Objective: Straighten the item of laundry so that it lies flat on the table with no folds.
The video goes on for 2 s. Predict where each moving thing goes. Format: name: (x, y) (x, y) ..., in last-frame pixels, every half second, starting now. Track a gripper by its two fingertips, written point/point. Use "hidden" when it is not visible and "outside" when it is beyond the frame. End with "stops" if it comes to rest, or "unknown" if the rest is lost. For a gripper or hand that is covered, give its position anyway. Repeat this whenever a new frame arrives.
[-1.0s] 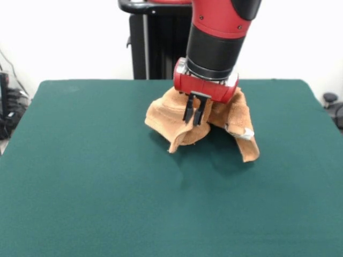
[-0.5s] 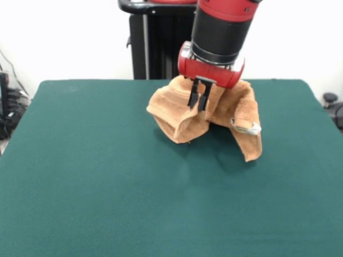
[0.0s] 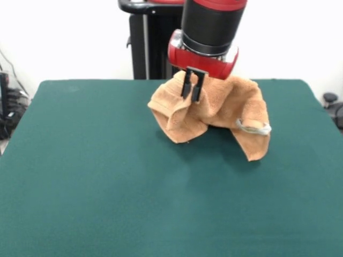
orange towel: (212, 108) (211, 111) (214, 114) (215, 115) (217, 115)
gripper: (192, 101)/(192, 101) (189, 93)/(189, 93) (193, 88)/(193, 88) (196, 88)/(196, 88) (198, 87)/(198, 87)

